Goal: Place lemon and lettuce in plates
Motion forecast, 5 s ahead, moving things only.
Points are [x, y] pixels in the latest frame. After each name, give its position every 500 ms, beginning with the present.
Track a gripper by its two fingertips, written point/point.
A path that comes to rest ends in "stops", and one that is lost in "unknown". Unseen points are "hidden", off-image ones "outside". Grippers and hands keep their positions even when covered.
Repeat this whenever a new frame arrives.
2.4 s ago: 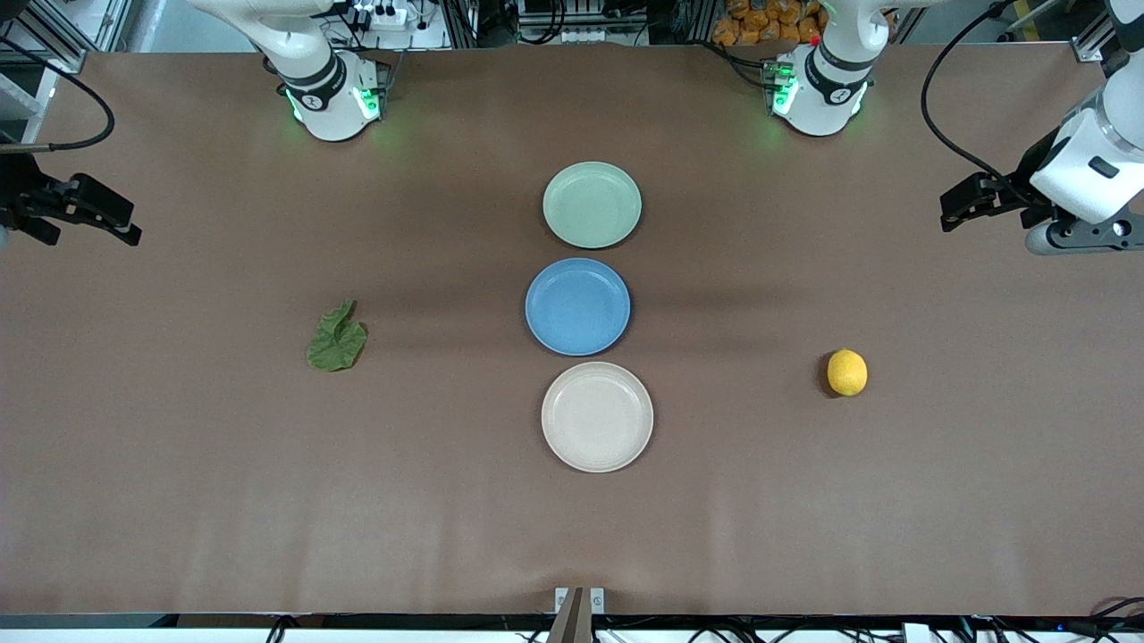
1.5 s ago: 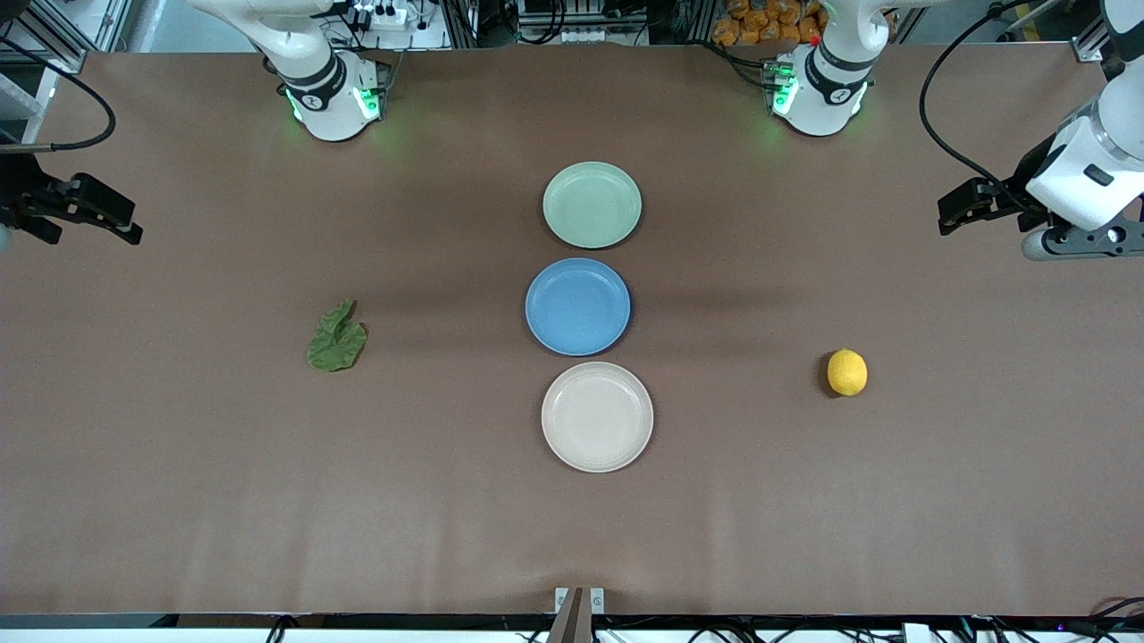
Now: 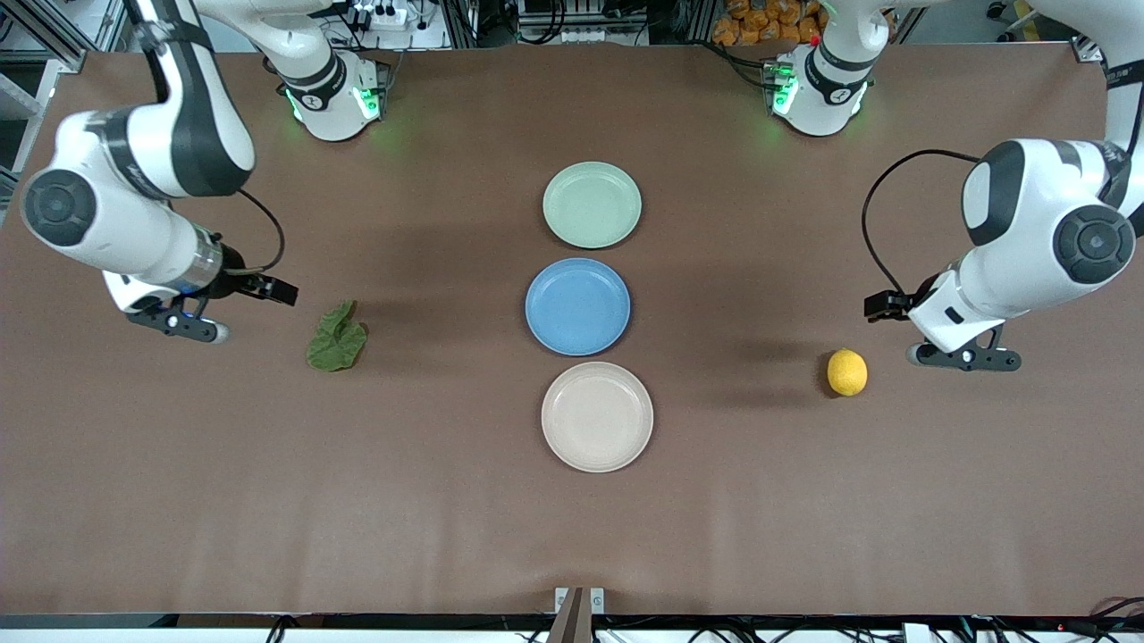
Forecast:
green lettuce leaf: [336, 339] [336, 339] [336, 339] [336, 339] [336, 339] [336, 341] [335, 340] [351, 338] [402, 311] [470, 254] [547, 202]
yellow lemon: [847, 372] [847, 372] [847, 372] [847, 372] [847, 372] [847, 372] [849, 373] [841, 377] [819, 384] [748, 387] [674, 391]
robot's left gripper: [871, 318]/[929, 323] [851, 337]/[904, 346] [854, 355]/[903, 368] [843, 361]/[891, 374] [833, 366]/[880, 380] [822, 371]/[867, 384] [826, 379]/[858, 388] [818, 382]/[846, 391] [797, 389]/[826, 396] [729, 390]/[759, 394] [655, 389]/[685, 392]
robot's right gripper: [240, 286]/[291, 299] [275, 295]/[318, 310] [296, 314]/[331, 334] [303, 318]/[337, 338] [318, 319]/[353, 338] [323, 321]/[356, 338] [344, 332]/[349, 335] [361, 331]/[364, 333] [414, 303]/[418, 305] [478, 241]/[482, 244] [549, 200]/[552, 202]

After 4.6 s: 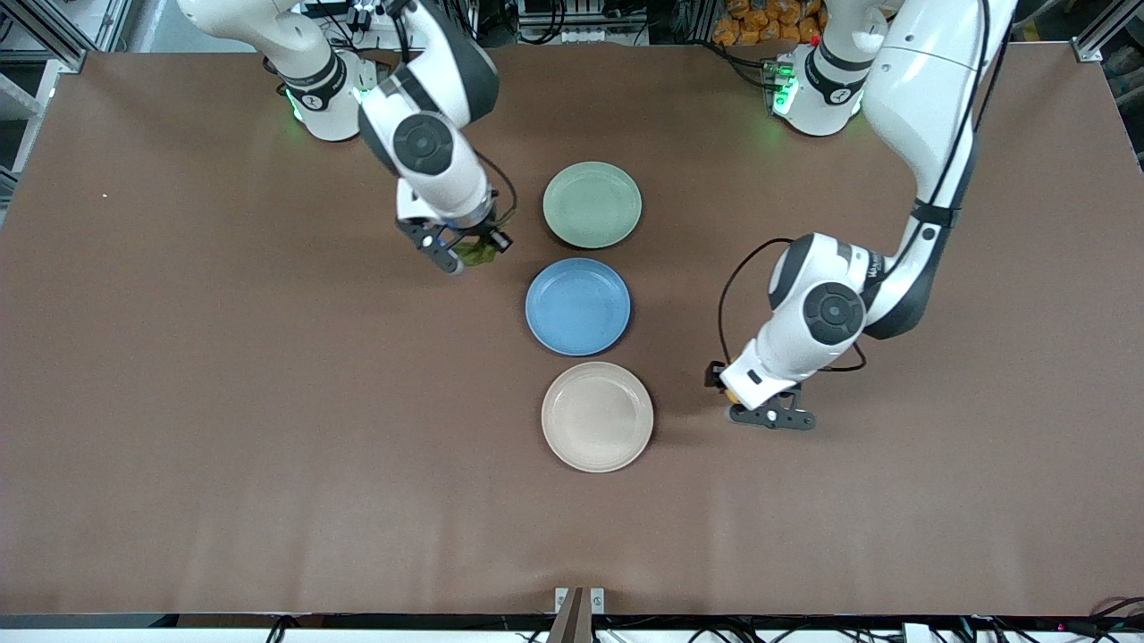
green lettuce leaf: [479, 246] [555, 197] [566, 205] [577, 213] [586, 220] stops
yellow lemon: [738, 388] [666, 391] [644, 397] [622, 403] [604, 408] stops
robot's left gripper: [719, 390]/[749, 393] [647, 391]/[678, 393] [606, 406]/[636, 407] [589, 411]/[617, 413] [585, 415]/[618, 416] [587, 412]/[634, 412] [622, 404]/[671, 401] [673, 402]/[725, 398] [756, 402]/[810, 405] [830, 394]/[886, 398] [859, 392]/[917, 394]
robot's right gripper: [489, 235]/[492, 238] [558, 194]/[560, 196] [585, 168]/[588, 171] [576, 166]/[596, 187] [561, 175]/[594, 207] [513, 226]/[550, 256] [443, 272]/[484, 299] [340, 320]/[382, 343] [297, 327]/[340, 347] [277, 298]/[324, 313] [227, 285]/[278, 297]

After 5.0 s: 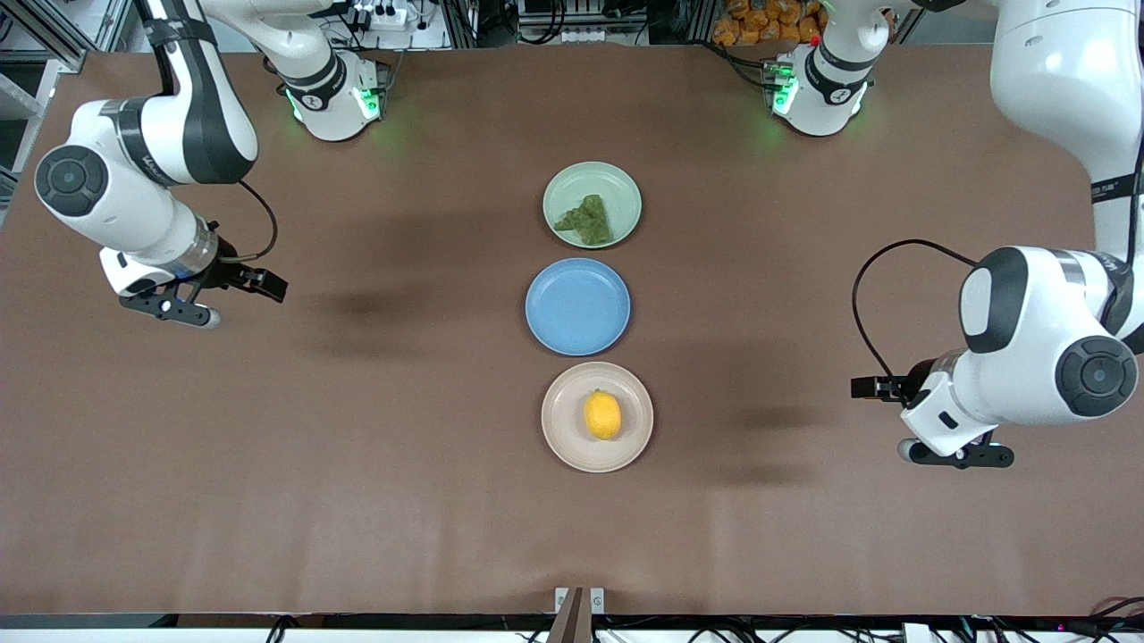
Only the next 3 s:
robot's left gripper: [857, 392]/[914, 394] [902, 376]/[963, 376] [915, 311]/[980, 311] [941, 261]/[1011, 259] [966, 230]/[1042, 230] stops
robot's right gripper: [230, 285]/[280, 297] [193, 295]/[247, 306] [148, 283]/[212, 290] [78, 241]/[155, 244] [78, 223]/[158, 224] [90, 220]/[167, 220] [98, 218]/[172, 216]

